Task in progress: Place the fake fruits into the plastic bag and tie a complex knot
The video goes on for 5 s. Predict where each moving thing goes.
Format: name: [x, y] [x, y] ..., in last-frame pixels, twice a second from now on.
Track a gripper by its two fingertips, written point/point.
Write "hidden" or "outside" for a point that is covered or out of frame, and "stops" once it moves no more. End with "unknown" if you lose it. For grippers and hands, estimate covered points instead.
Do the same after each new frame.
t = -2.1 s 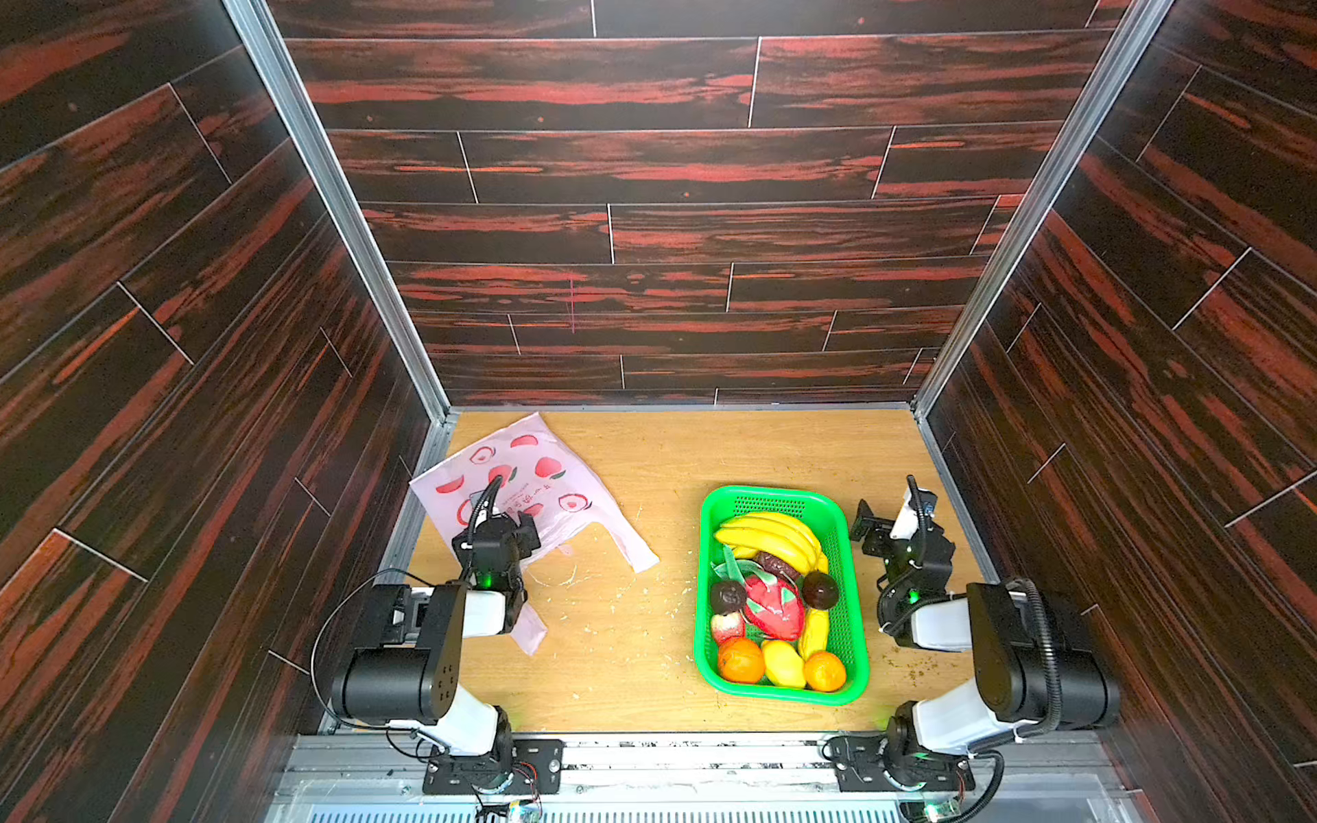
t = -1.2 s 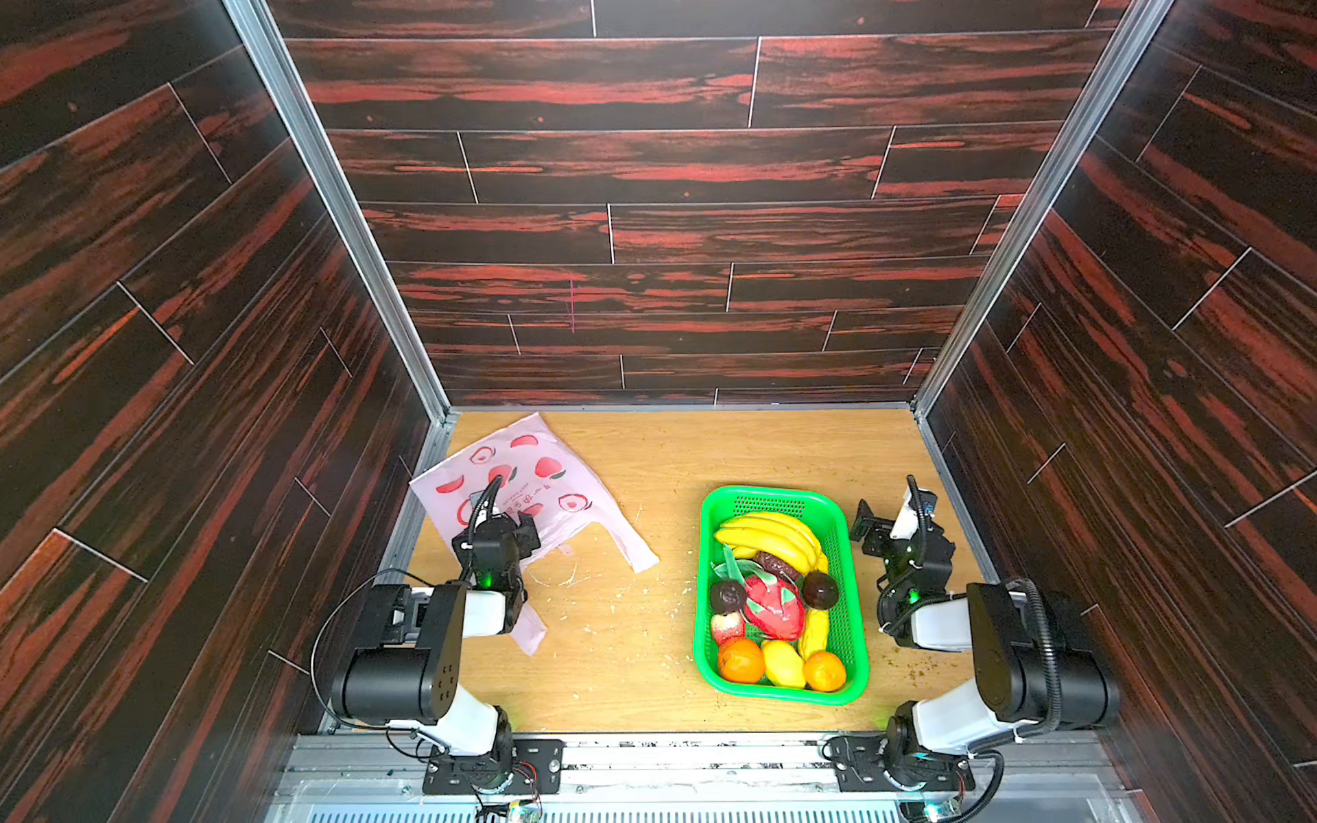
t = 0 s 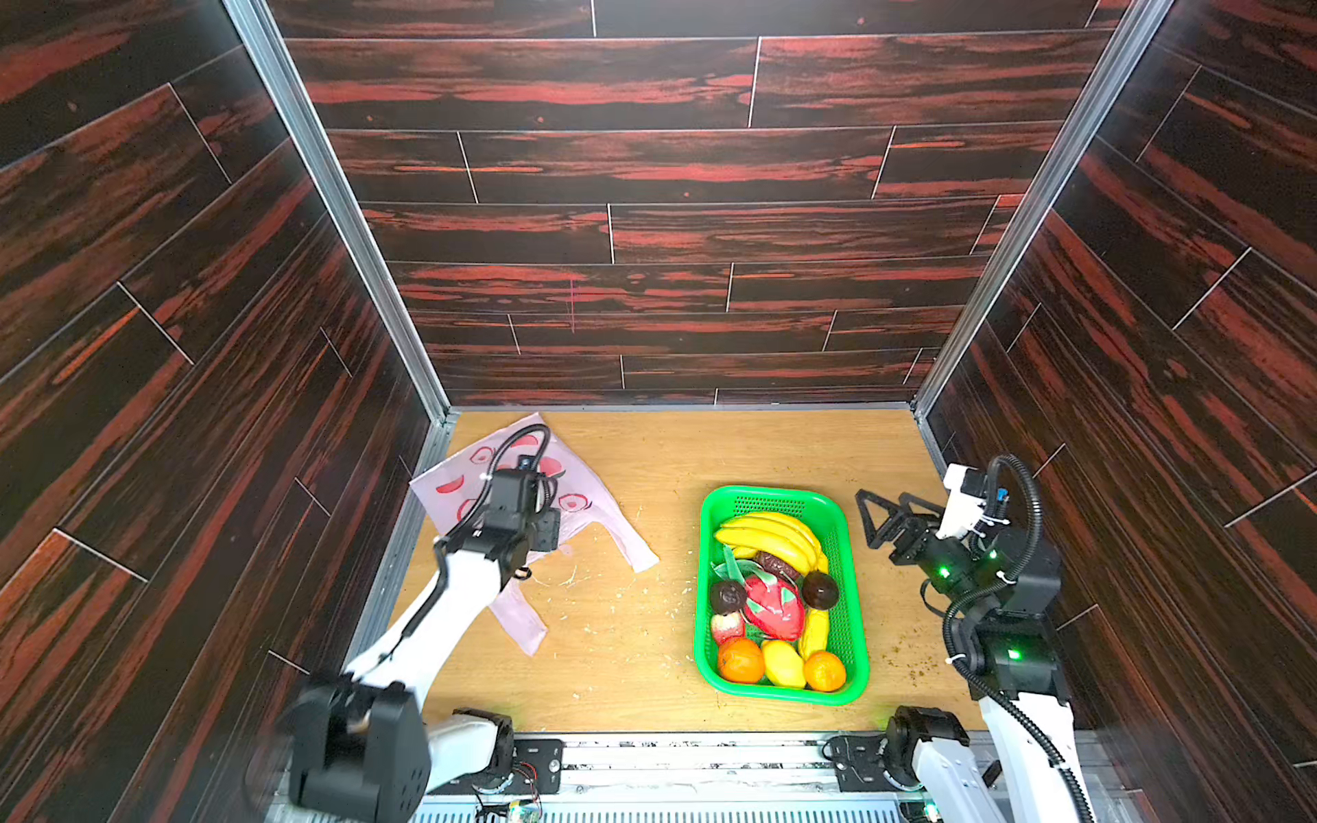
pink plastic bag: [521, 504] [521, 504] [521, 504] [521, 504] [539, 503] [580, 486] [589, 528] [589, 532] [592, 532] [609, 522] [624, 533]
robot's left gripper: [512, 517]/[550, 521] [532, 530]/[571, 546] [539, 521]/[573, 539] [549, 527]/[561, 534] [549, 482]/[550, 482] [571, 453]/[573, 453] [600, 470]/[601, 469] [605, 474]/[606, 474] [603, 477]/[604, 476] [600, 480]/[607, 478] [576, 494]/[609, 493]
robot's right gripper: [858, 493]/[898, 496] [848, 502]/[884, 502] [846, 507]/[883, 507] [846, 508]/[882, 508] [839, 513]/[874, 509] [752, 543]/[776, 531] [657, 530]/[683, 512] [627, 544]/[657, 529] [615, 512]/[646, 504] [646, 489]/[647, 489] [658, 491]/[658, 491]

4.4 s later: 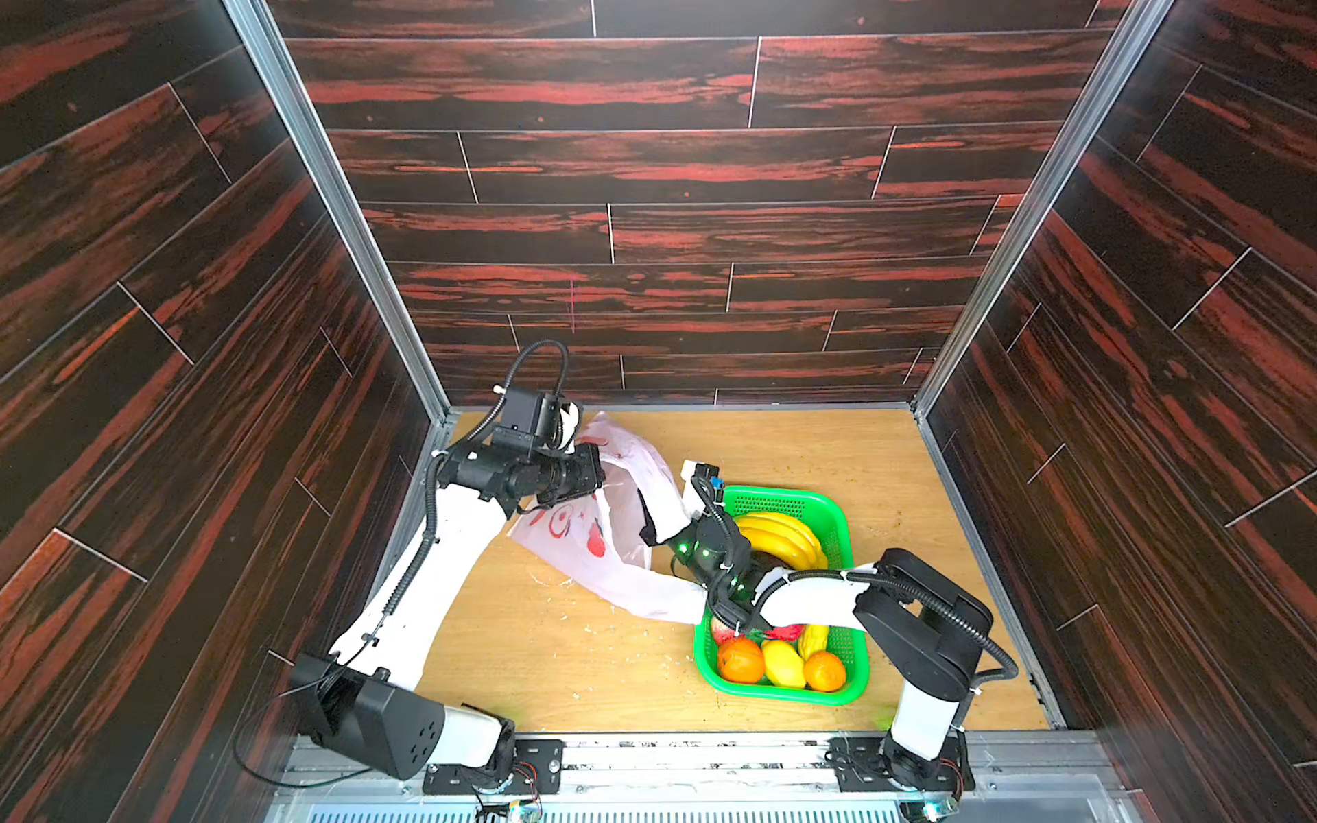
pink plastic bag: [607, 521] [622, 531] [637, 541] [648, 543] [644, 546] [637, 527] [602, 527] [613, 539] stops
robot's left gripper: [602, 477]/[604, 477] [579, 487]/[613, 485] [603, 540]/[633, 543] [619, 538]/[651, 546] [623, 526]/[657, 536] [605, 504]/[606, 505] [554, 488]/[556, 488] [586, 507]/[588, 507] [595, 516]/[596, 516] [601, 530]/[602, 530] [599, 526]/[600, 527]
robot's right gripper: [642, 487]/[642, 487] [658, 490]/[658, 490] [655, 496]/[656, 496] [653, 495]/[653, 495] [650, 499]/[650, 499] [672, 493]/[672, 493] [688, 513]/[689, 513] [678, 531]/[708, 513] [689, 490]/[707, 475] [706, 474]/[706, 473] [698, 473]/[717, 465]

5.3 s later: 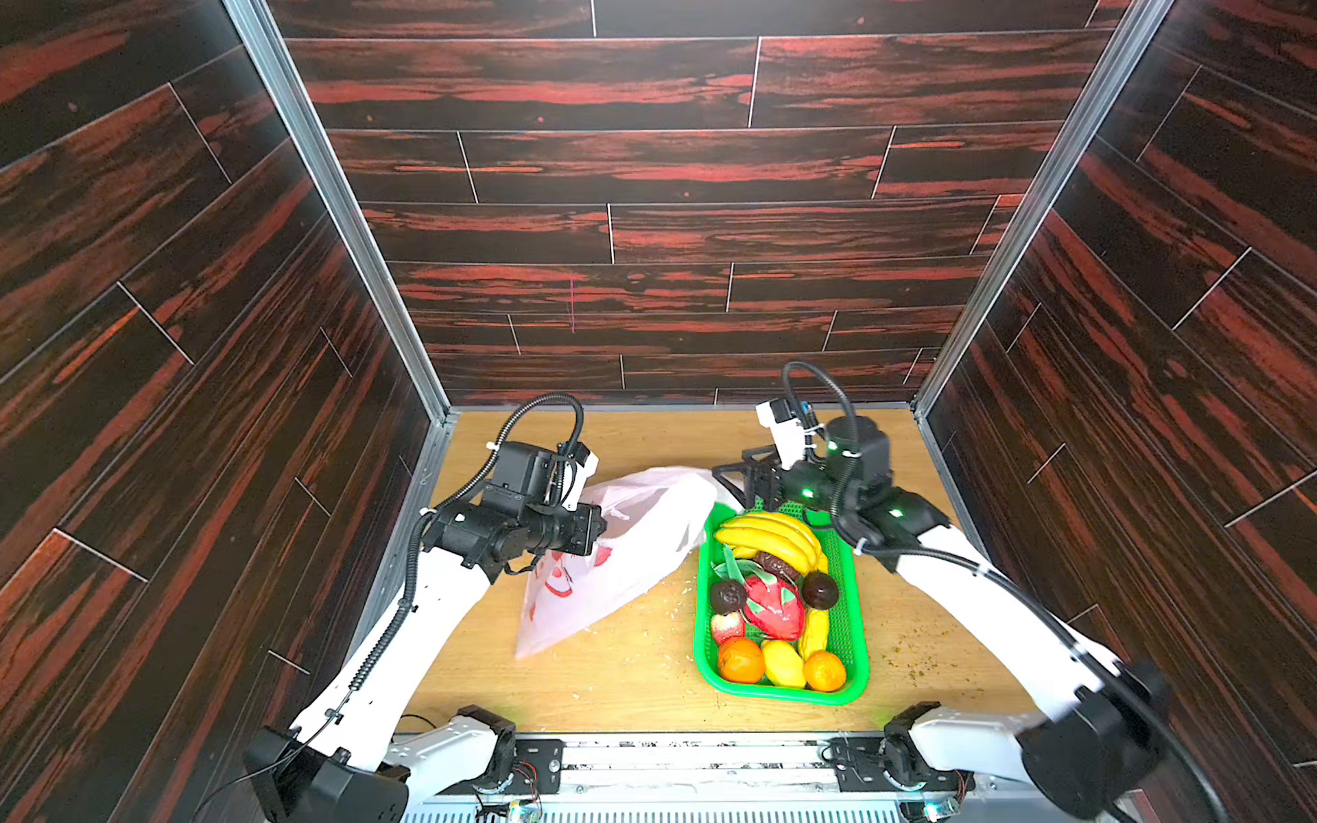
robot's right gripper: [714, 472]/[741, 456] [673, 516]/[685, 490] [651, 626]/[655, 619] [648, 652]/[662, 624] [677, 593]/[704, 559] [767, 583]/[814, 572] [741, 598]/[780, 588] [715, 602]/[753, 599] [710, 599]/[746, 595] [709, 595]/[742, 592] [706, 576]/[735, 575]

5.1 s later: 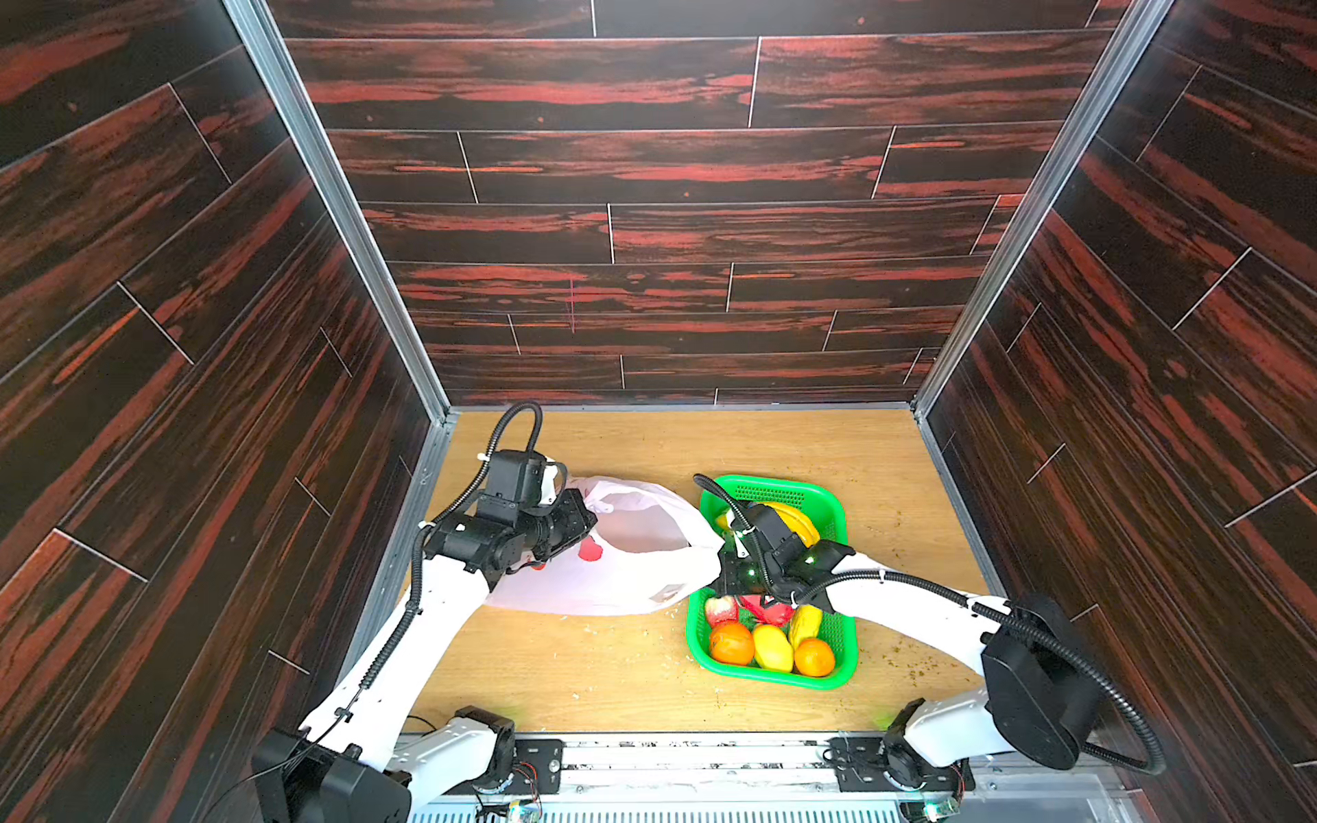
dark purple round fruit: [728, 580] [737, 562] [757, 544] [738, 536] [675, 539] [641, 544] [638, 542] [639, 543] [637, 549] [632, 556] hidden
robot's left gripper: [594, 520]/[595, 519] [597, 521]/[598, 520] [606, 520]/[607, 520] [610, 522]/[611, 521] [612, 522]/[613, 522] stops
robot's right gripper: [709, 574]/[734, 574] [725, 562]/[746, 561] [751, 549]/[773, 547] [746, 526]/[767, 520] [663, 545]/[682, 535] [631, 550]/[650, 541] [620, 545]/[643, 535] [619, 542]/[648, 528] [622, 536]/[656, 521] [630, 527]/[667, 511] [611, 565]/[641, 552]

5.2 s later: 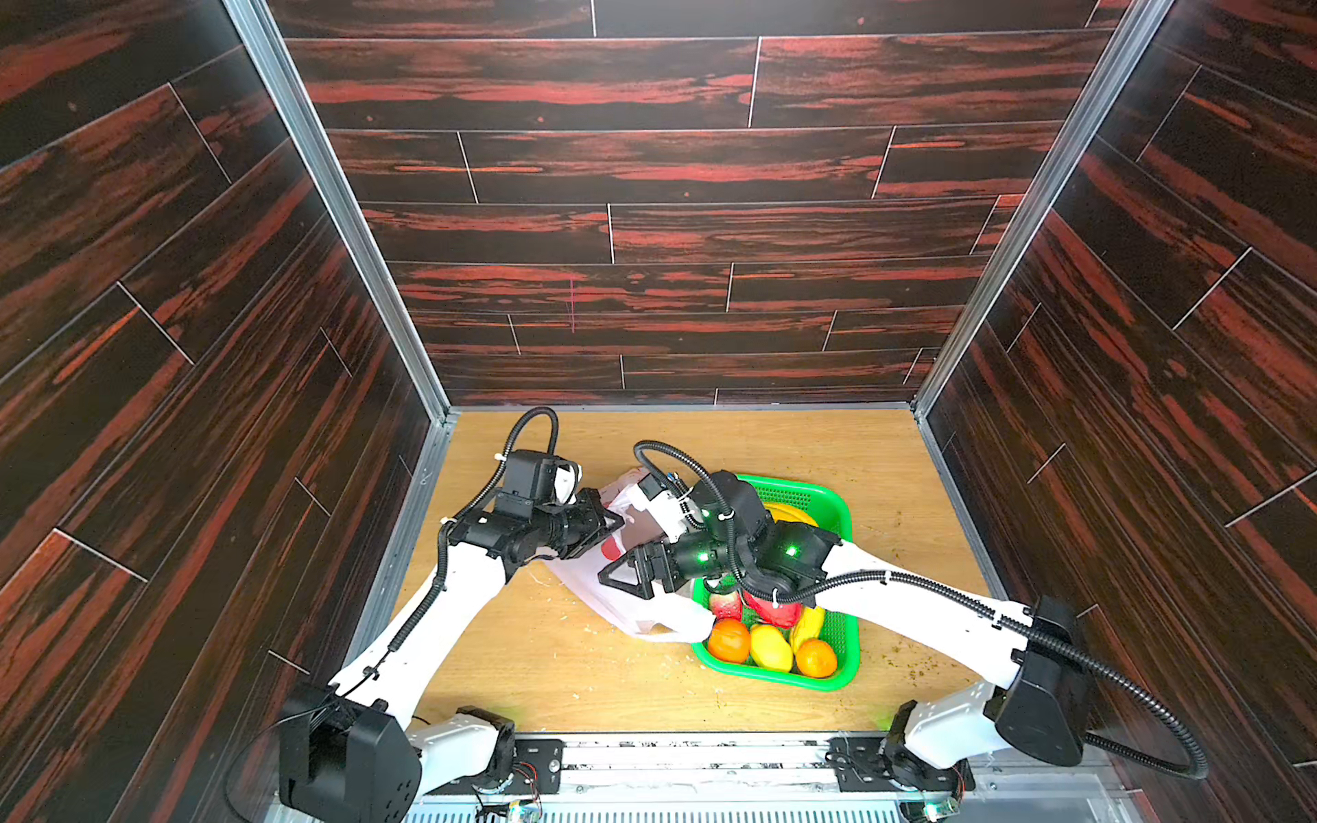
small orange: [815, 658] [815, 658] [815, 658] [815, 658] [815, 658] [814, 658] [813, 658] [807, 620] [775, 568] [694, 545] [650, 540]
robot's right gripper: [601, 577]/[628, 562] [665, 529]/[700, 511] [758, 568]/[805, 562] [794, 643]/[841, 645] [790, 656]/[837, 656] [783, 663]/[829, 661] [793, 663]/[826, 662] [791, 622]/[824, 622] [764, 561]/[796, 560] [668, 546]/[696, 536] [631, 540]/[658, 530]

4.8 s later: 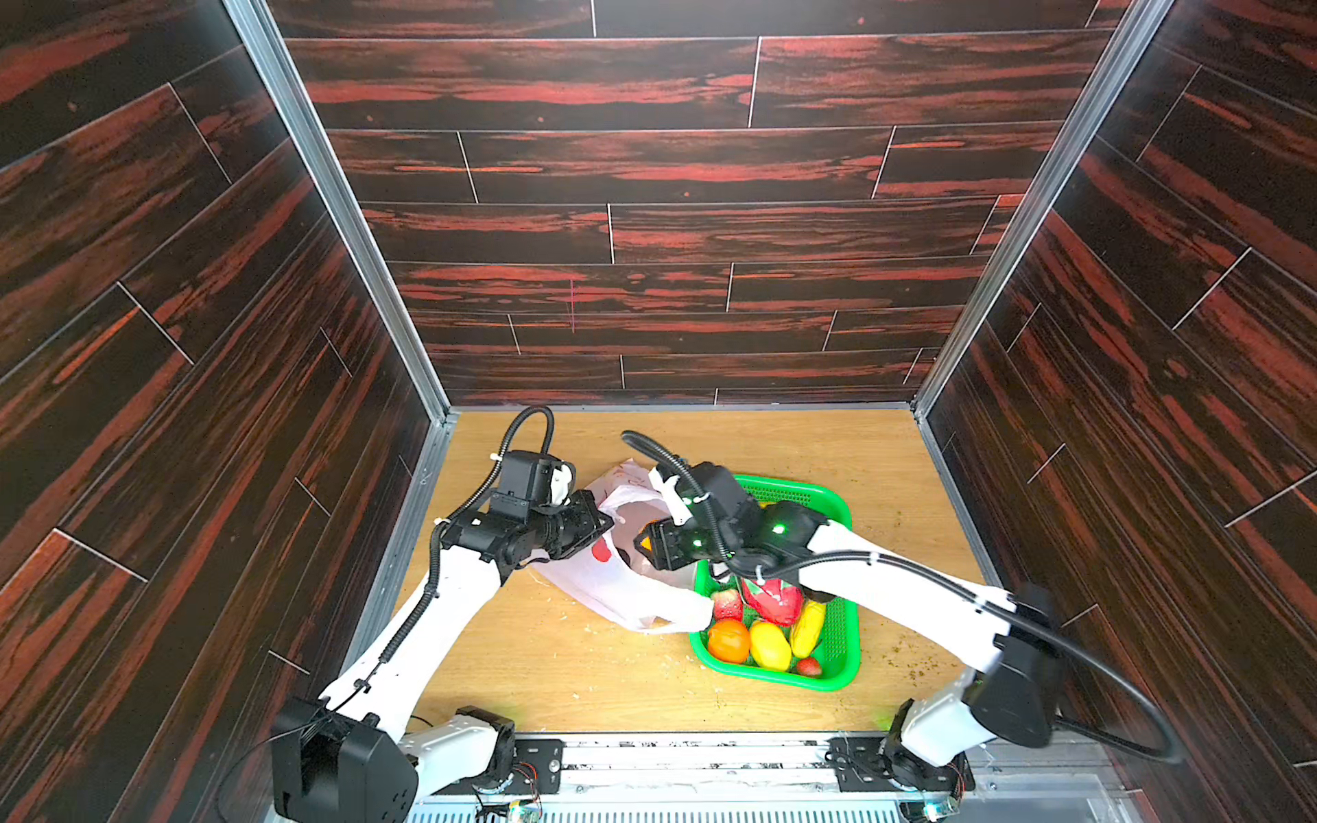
robot's right gripper: [637, 543]/[665, 533] [625, 533]/[652, 524] [612, 527]/[642, 517] [610, 527]/[644, 516] [617, 524]/[646, 515] [622, 521]/[647, 513] [712, 517]/[750, 508] [783, 566]/[828, 548] [816, 617]/[846, 578] [814, 608]/[835, 568] [811, 607]/[830, 570]

